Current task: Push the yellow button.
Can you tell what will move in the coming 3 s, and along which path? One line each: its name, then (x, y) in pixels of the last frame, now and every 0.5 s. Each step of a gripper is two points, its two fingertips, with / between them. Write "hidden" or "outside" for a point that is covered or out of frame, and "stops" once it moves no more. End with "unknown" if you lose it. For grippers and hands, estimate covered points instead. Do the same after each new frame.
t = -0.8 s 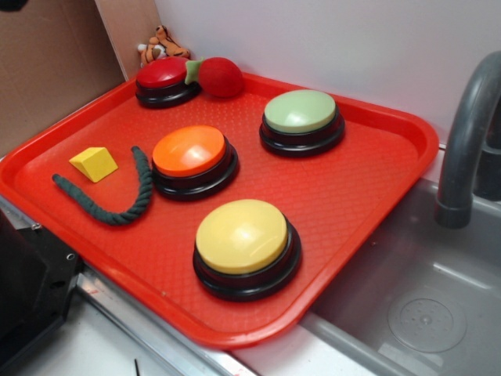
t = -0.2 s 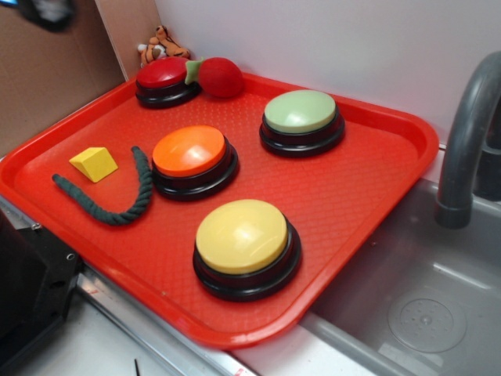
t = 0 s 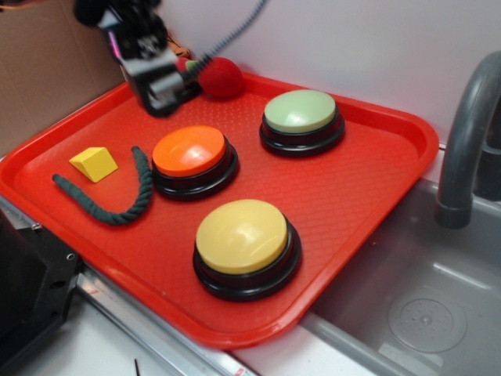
robot's right gripper: (145, 67)/(171, 104) (194, 151)/(181, 213) (240, 198)/(228, 253) (245, 199)/(233, 254) (223, 158)/(213, 213) (207, 144)/(194, 198) (199, 125)/(190, 176)

